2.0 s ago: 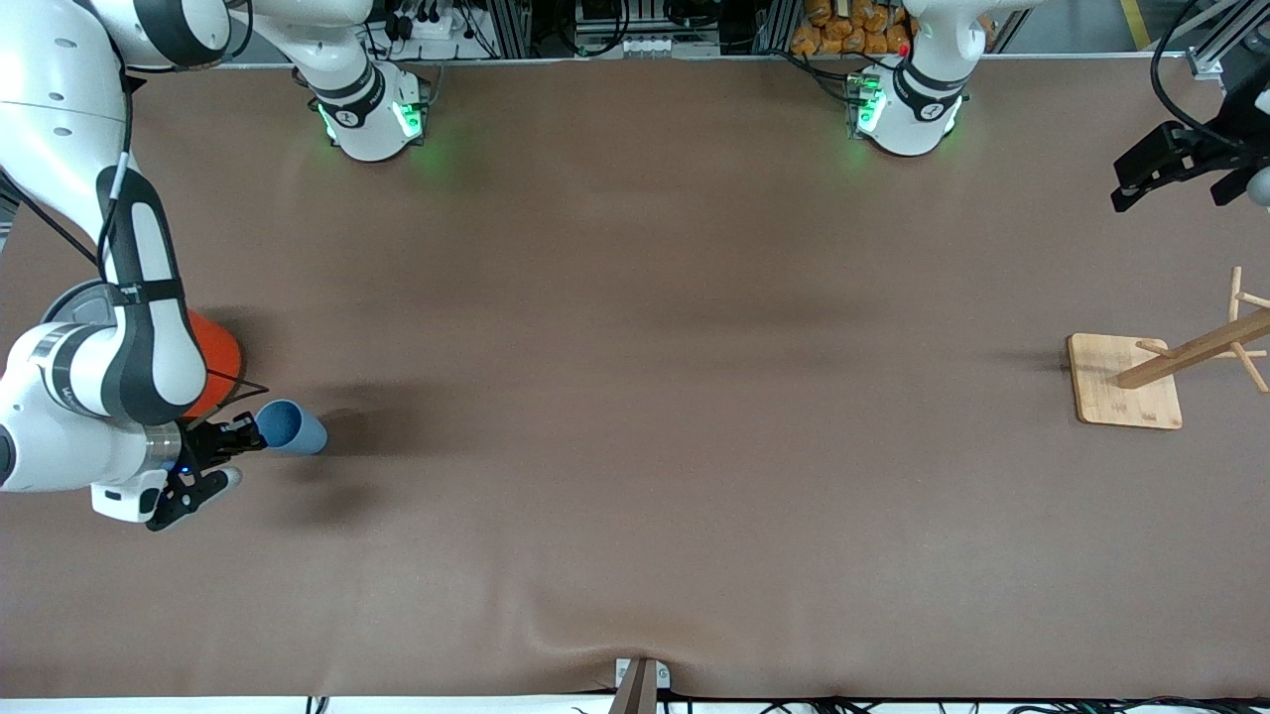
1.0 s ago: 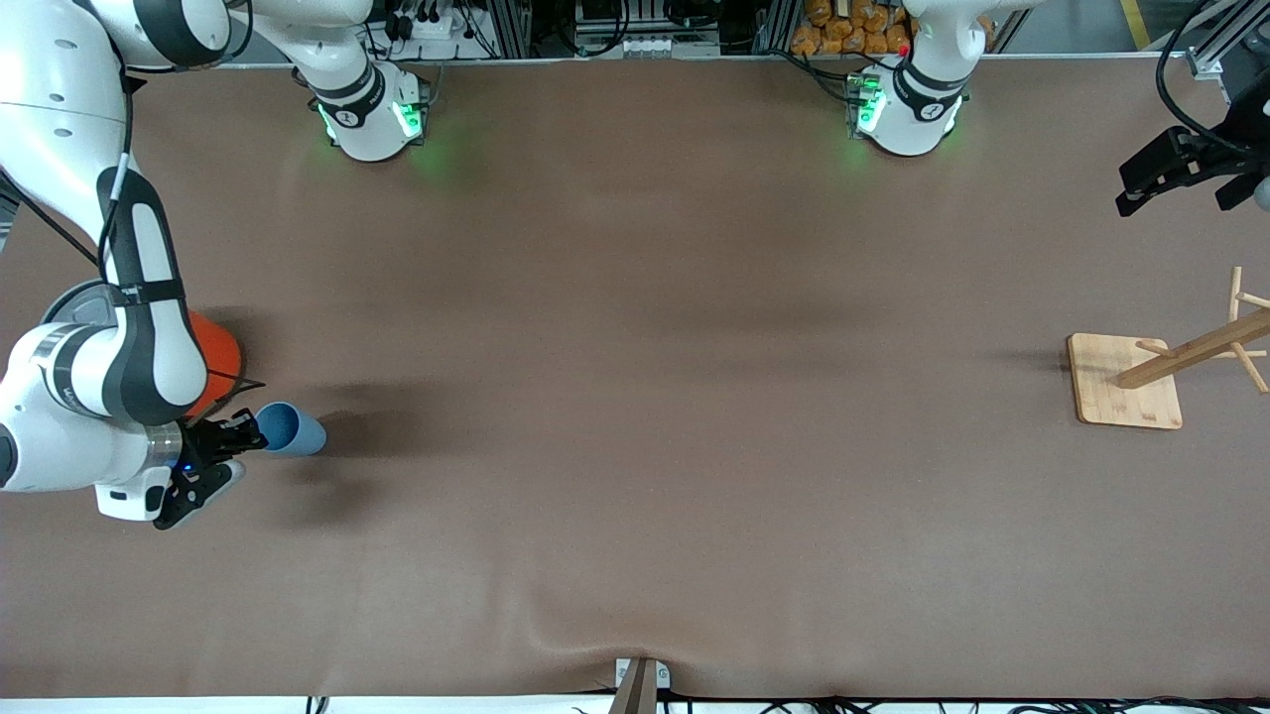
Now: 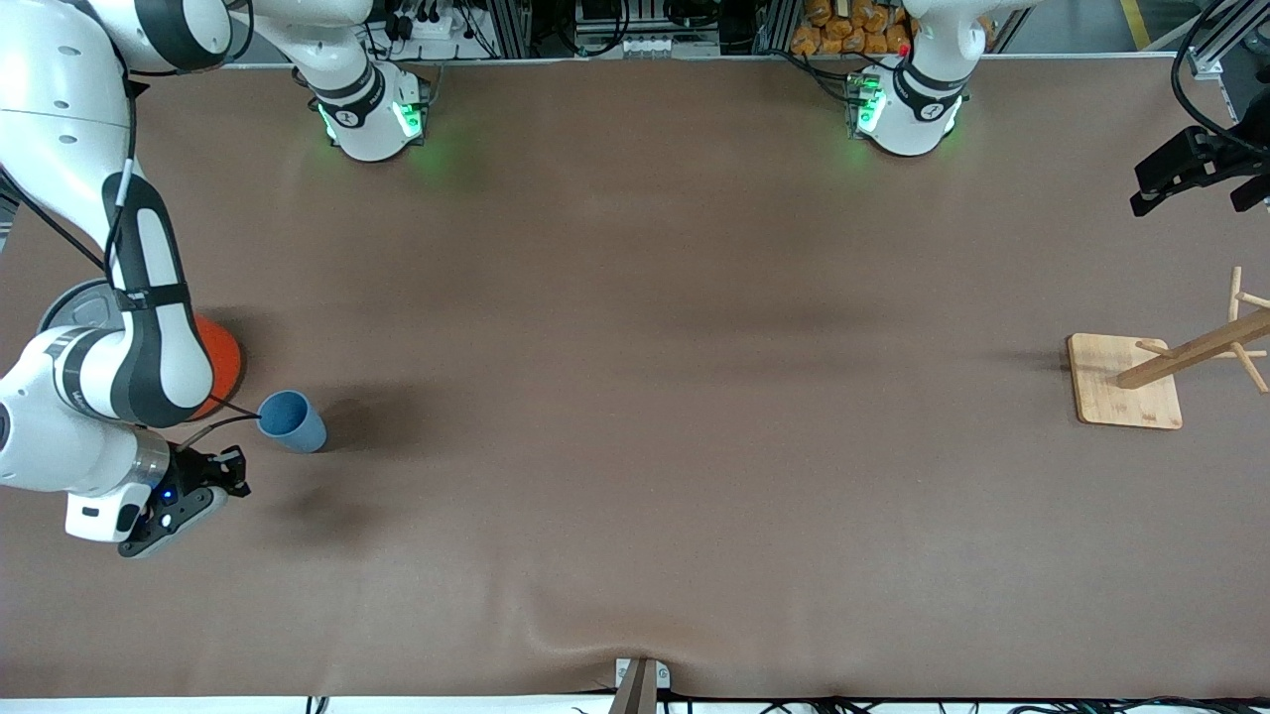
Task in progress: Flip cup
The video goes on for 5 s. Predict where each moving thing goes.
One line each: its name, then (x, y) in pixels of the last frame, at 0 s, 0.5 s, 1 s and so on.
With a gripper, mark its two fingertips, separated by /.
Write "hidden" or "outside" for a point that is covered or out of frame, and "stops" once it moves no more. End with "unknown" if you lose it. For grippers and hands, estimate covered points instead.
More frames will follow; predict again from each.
blue cup: (292, 420) (290, 427) (290, 428) (292, 427) (292, 426) (290, 438) (290, 425) (292, 430) (292, 444) (293, 473) (297, 497)
robot's right gripper: (244, 489)/(245, 489) (243, 513)/(243, 513) (264, 472)/(264, 471) (270, 449)/(271, 449) (270, 435)/(270, 435) (272, 457)/(273, 456) (252, 493)/(252, 493) (273, 446)/(273, 446) (278, 439)/(278, 438) (258, 511)/(259, 511) (251, 533)/(251, 532)

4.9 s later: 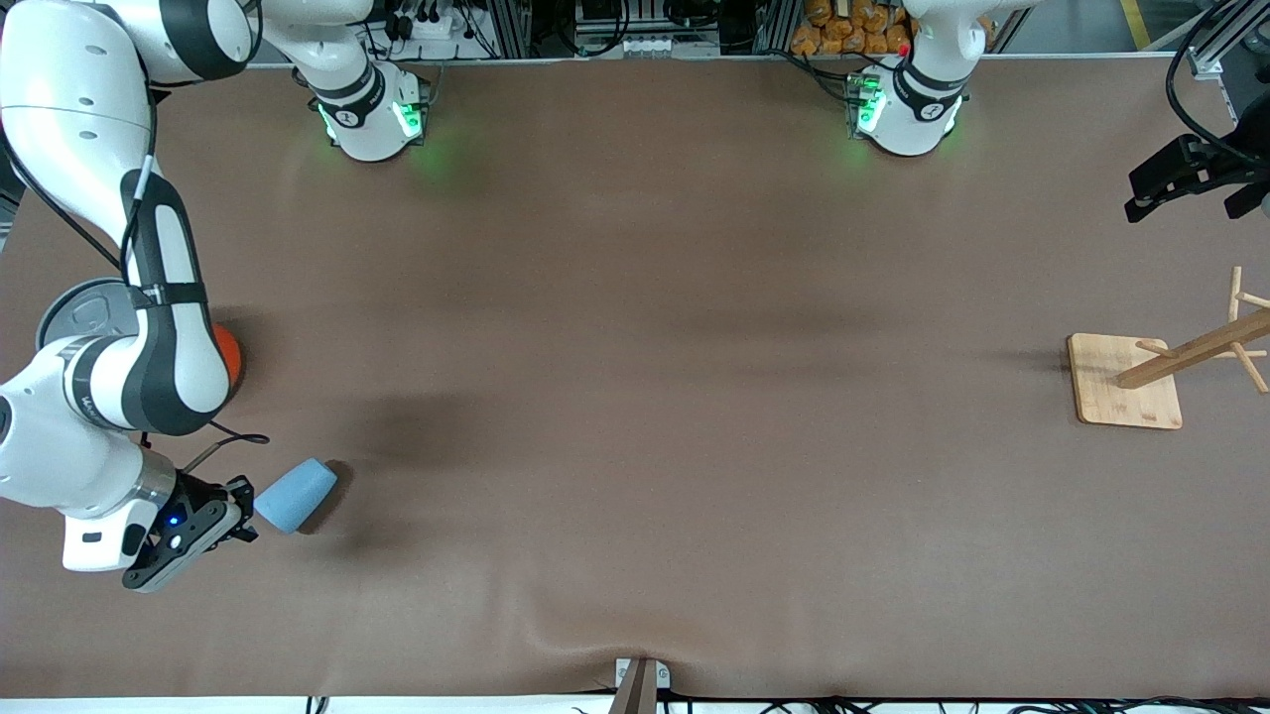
blue cup: (296, 496) (304, 504) (307, 509) (300, 506) (293, 505) (286, 507) (280, 510) (283, 510) (287, 511) (345, 515) (465, 483)
robot's right gripper: (251, 535)/(251, 534) (247, 520)/(278, 503) (274, 497)/(326, 495) (277, 517)/(330, 516) (280, 519)/(326, 513) (255, 520)/(298, 509) (253, 517)/(304, 502) (263, 512)/(304, 497) (265, 516)/(306, 496) (318, 528)/(352, 495) (453, 496)/(478, 456)

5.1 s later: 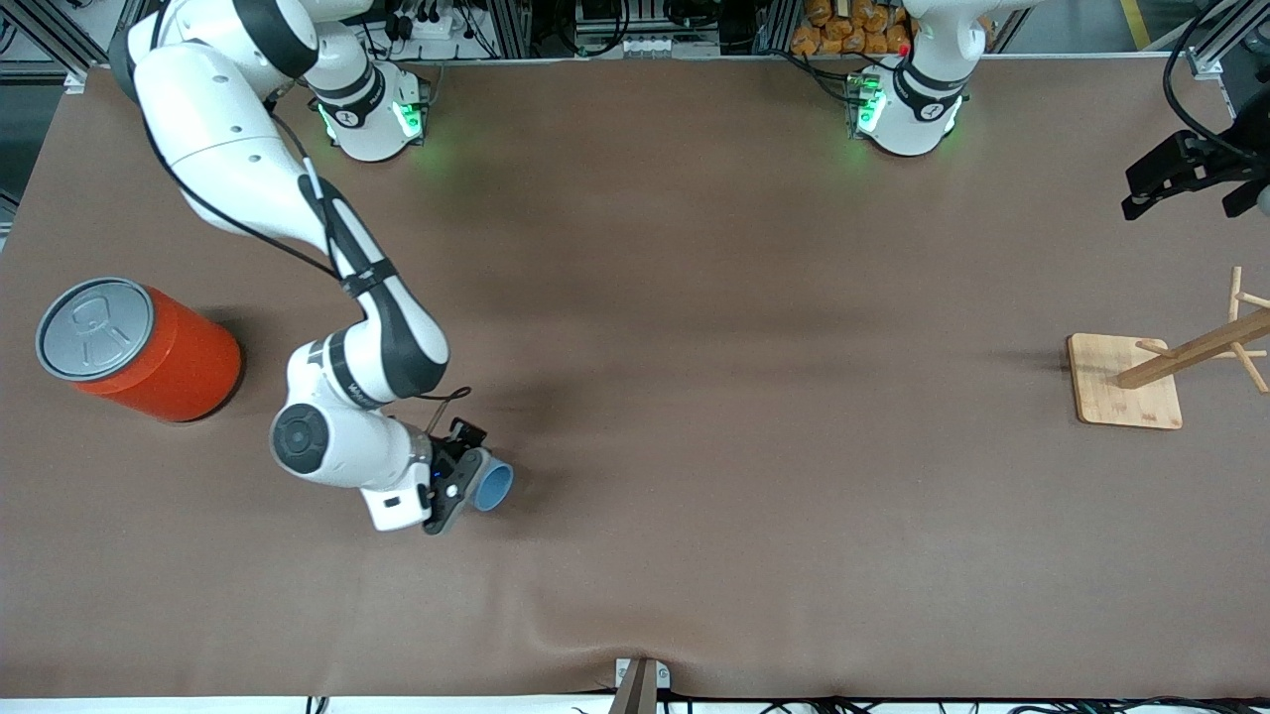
blue cup: (482, 478) (558, 438) hidden (625, 405) stops
robot's right gripper: (463, 491)/(486, 451) (541, 457)/(556, 413) (605, 422)/(608, 378) (614, 424)/(616, 378) (617, 421)/(617, 369) (585, 391)/(604, 335) (481, 407)/(528, 357) (323, 413)/(385, 371) (272, 386)/(337, 354) (292, 362)/(356, 334) (270, 359)/(337, 335)

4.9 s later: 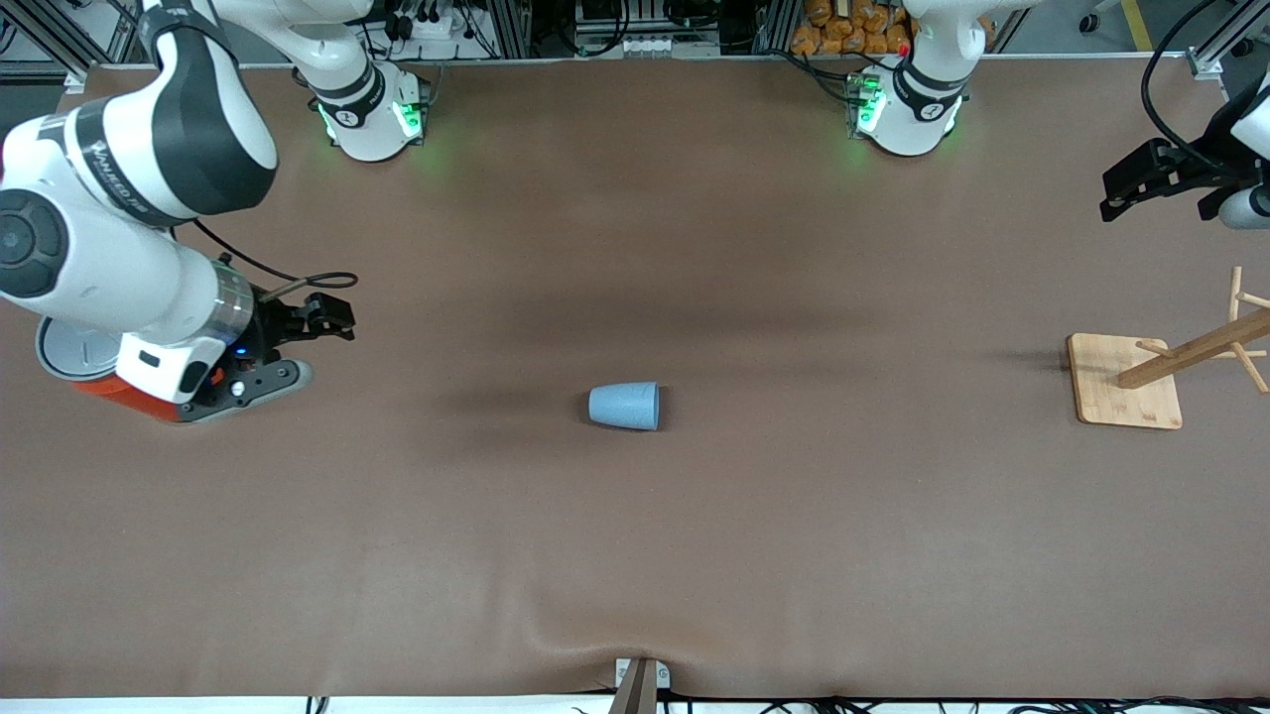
robot's right gripper: (281, 358)/(346, 333) (168, 346)/(241, 333) (134, 305)/(208, 295) (106, 280)/(179, 277) (61, 255)/(141, 255) (74, 229)/(151, 230) (106, 231)/(175, 235) (142, 250)/(209, 250) (223, 309)/(279, 301) (277, 329)/(335, 316) (280, 334)/(338, 321)

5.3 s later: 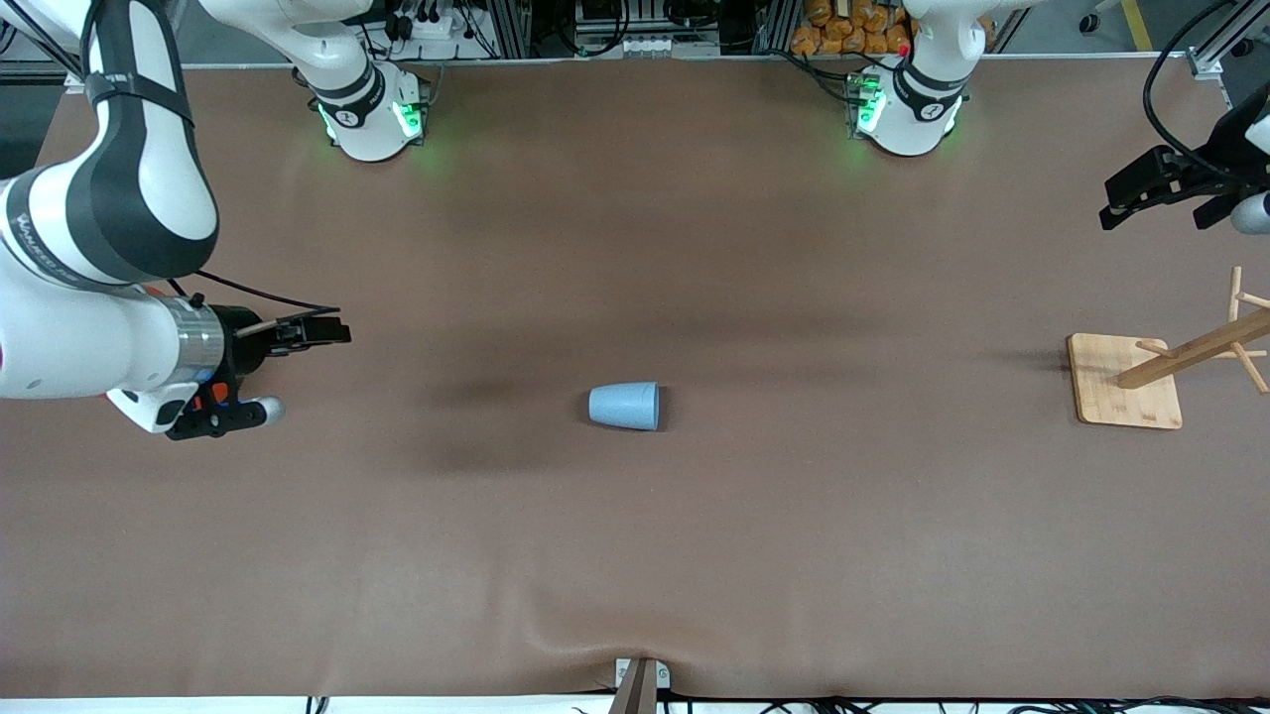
robot's left gripper: (1106, 223)/(1193, 221) (1106, 219)/(1193, 217) (1105, 218)/(1191, 216) (1042, 269)/(1114, 274) (899, 355)/(954, 365) (796, 392)/(838, 395) (743, 410)/(776, 407) (705, 423)/(730, 419) (664, 415)/(684, 411) (640, 406)/(660, 403) (634, 409)/(640, 408)
robot's right gripper: (289, 346)/(346, 333) (302, 367)/(358, 354) (330, 379)/(354, 373) (383, 367)/(386, 366) (352, 378)/(372, 368) (289, 388)/(330, 372) (264, 389)/(322, 368) (256, 387)/(314, 369) stops

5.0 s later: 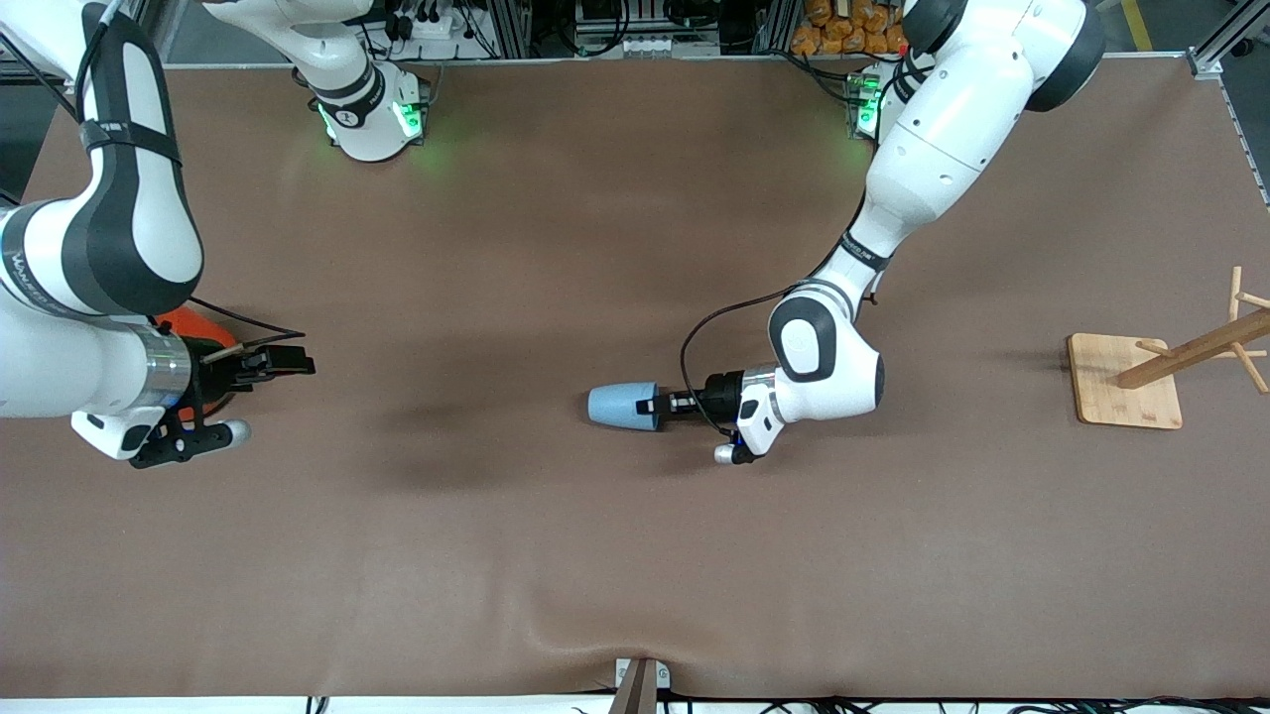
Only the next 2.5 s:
blue cup: (625, 405) (677, 443) (869, 445) (966, 443) stops
robot's left gripper: (634, 409)/(640, 408) (674, 448)/(676, 448) (860, 453)/(862, 453) (973, 445)/(976, 444) (956, 445)/(967, 443) (990, 436)/(1049, 427)
robot's right gripper: (253, 383)/(310, 366) (253, 382)/(310, 365) (264, 374)/(322, 362) (282, 358)/(344, 347) (198, 327)/(269, 320) (108, 268)/(183, 268)

